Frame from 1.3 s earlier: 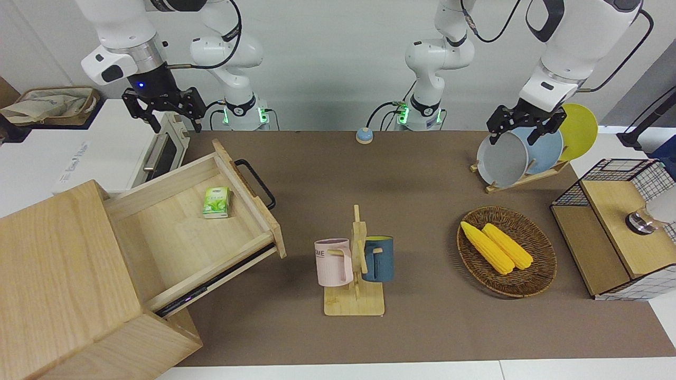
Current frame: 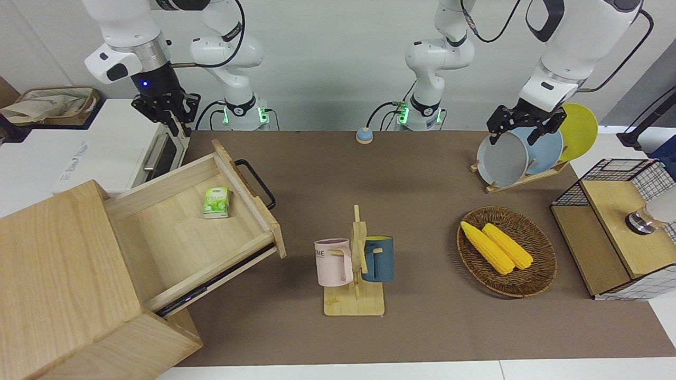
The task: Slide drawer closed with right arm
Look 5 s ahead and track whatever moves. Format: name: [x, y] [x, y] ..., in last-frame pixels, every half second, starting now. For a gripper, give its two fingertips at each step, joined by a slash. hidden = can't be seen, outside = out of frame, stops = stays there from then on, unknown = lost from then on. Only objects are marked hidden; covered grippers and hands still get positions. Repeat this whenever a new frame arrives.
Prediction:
wooden drawer with black handle: [192, 228] [192, 228] [192, 228] [192, 228] [192, 228] [192, 228] [192, 228] [191, 229] [165, 243] [138, 258] [118, 269]
small green box: [217, 203] [217, 203] [217, 203] [217, 203] [217, 203] [217, 203] [217, 203] [215, 203] [188, 216] [161, 229] [141, 239]
left gripper: [175, 135]/[188, 135] [183, 133]/[187, 133] [209, 125]/[212, 125] [259, 122]/[262, 122] [274, 125]/[277, 125] [295, 150]/[298, 150] [283, 194]/[286, 193] [271, 204]/[275, 203] [244, 215]/[248, 214] [217, 225]/[221, 224] [198, 230]/[202, 229]

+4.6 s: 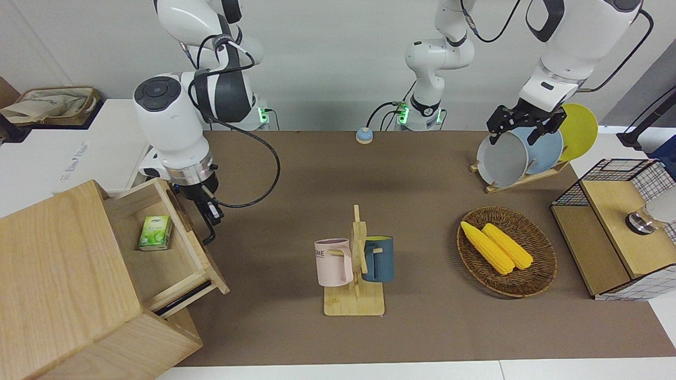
wooden drawer with black handle: [132, 262] [115, 271] [96, 282] [86, 288] [81, 290] stops
small green box: [155, 232] [137, 241] [117, 250] hidden hidden hidden hidden hidden hidden hidden hidden
left gripper: [210, 227]/[214, 226] [194, 230]/[198, 229] [174, 234]/[179, 233] [162, 235]/[167, 234] [157, 235]/[162, 234] [156, 235]/[161, 234] [159, 235]/[163, 234] [196, 225]/[199, 224] [222, 192]/[225, 192] [201, 164]/[204, 164] [192, 152]/[195, 152]

